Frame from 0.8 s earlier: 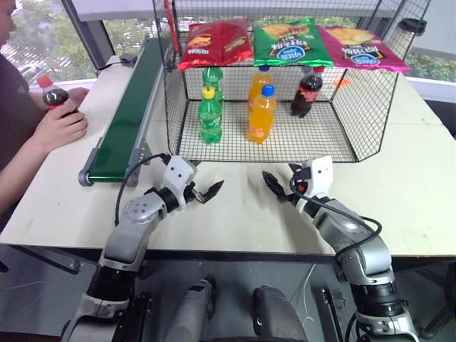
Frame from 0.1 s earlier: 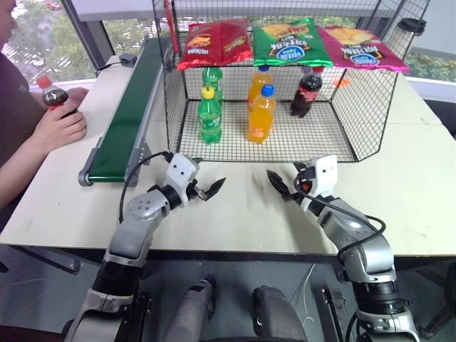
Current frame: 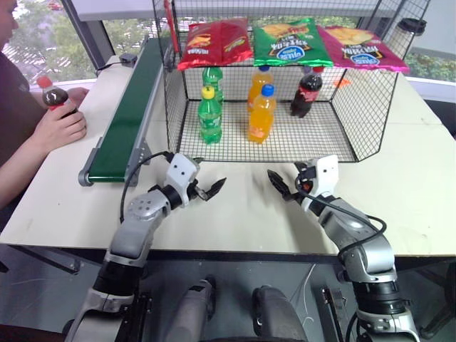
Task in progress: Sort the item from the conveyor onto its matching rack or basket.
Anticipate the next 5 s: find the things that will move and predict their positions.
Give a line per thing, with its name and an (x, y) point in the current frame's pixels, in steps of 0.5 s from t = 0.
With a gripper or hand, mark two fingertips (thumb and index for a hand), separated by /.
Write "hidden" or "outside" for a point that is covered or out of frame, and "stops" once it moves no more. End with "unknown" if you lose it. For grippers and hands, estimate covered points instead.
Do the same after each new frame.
cola bottle with red cap: (60, 104) (60, 104) (85, 89) (111, 75) (130, 66) (121, 86) (110, 114) (98, 137) (108, 132) (172, 149) (231, 169)
left gripper: (204, 159)/(227, 177) (206, 160)/(229, 179) (203, 156)/(227, 175) (201, 151)/(225, 172) (194, 148)/(219, 169) (156, 147)/(189, 161) (107, 145)/(149, 151) (85, 147)/(128, 148) (107, 137)/(144, 141) (174, 153)/(200, 166) (232, 173)/(249, 188)
right gripper: (267, 169)/(294, 162) (268, 169)/(294, 162) (267, 170)/(292, 162) (266, 171)/(291, 161) (263, 172)/(286, 160) (251, 175)/(272, 157) (244, 178)/(263, 156) (243, 178)/(261, 156) (242, 170)/(261, 147) (239, 160)/(258, 137) (235, 157)/(254, 132)
hand on the right: (73, 98)/(89, 90) (73, 99)/(88, 93) (61, 108)/(67, 107) (50, 118)/(45, 121) (34, 127)/(28, 138) (25, 155)/(26, 169) (32, 171)/(29, 181) outside outside outside outside

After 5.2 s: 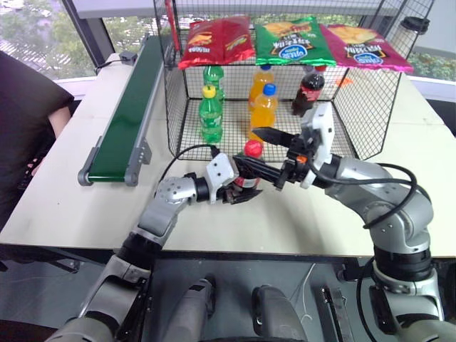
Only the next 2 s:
cola bottle with red cap: (247, 171) (250, 169) (256, 158) (306, 125) (309, 118)
left gripper: (247, 175)/(263, 190) (250, 173)/(265, 189) (246, 156)/(263, 186) (224, 159)/(243, 184) (223, 155)/(243, 178)
right gripper: (232, 157)/(252, 130) (239, 151)/(254, 135) (250, 138)/(265, 126) (305, 102)/(321, 95) (307, 95)/(325, 90)

